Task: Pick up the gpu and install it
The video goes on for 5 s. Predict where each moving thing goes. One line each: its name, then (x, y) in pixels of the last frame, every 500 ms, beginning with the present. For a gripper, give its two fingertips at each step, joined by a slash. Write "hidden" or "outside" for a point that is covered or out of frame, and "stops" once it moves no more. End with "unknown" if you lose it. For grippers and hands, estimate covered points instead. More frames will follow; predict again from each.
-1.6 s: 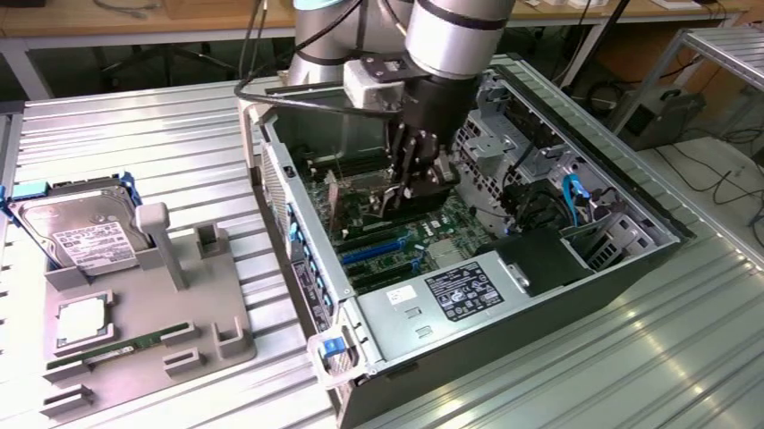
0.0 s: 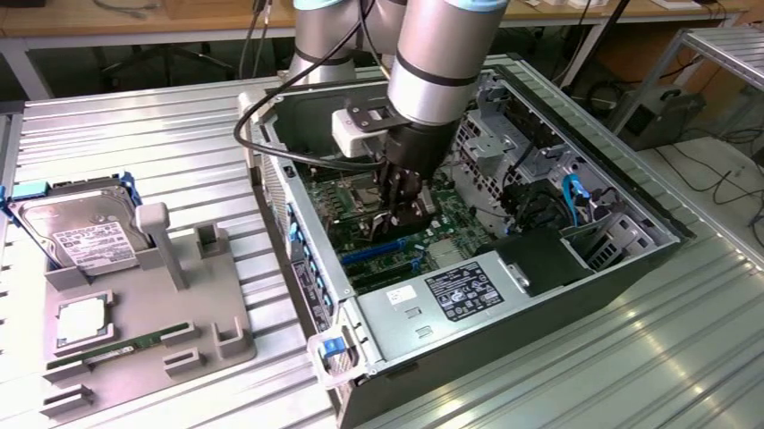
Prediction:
gripper: (385, 220)/(391, 229) (384, 221)/(389, 231) (382, 224)/(387, 234) (380, 225)/(385, 235) (379, 226)/(384, 236) (377, 228)/(382, 237) (375, 229)/(380, 239) (372, 231)/(377, 240) stops

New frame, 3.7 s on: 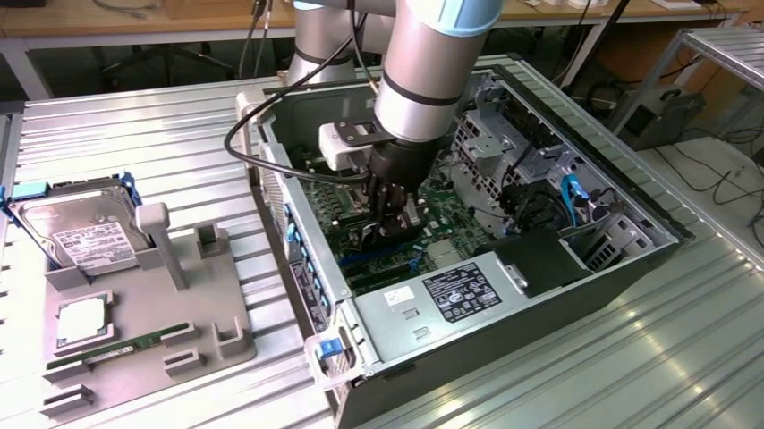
gripper: (371, 231)/(376, 240) (371, 231)/(376, 241) (371, 233)/(376, 243) (371, 234)/(376, 243) (370, 231)/(377, 245) (372, 221)/(379, 235) (375, 222)/(377, 226) (371, 221)/(371, 222) stops

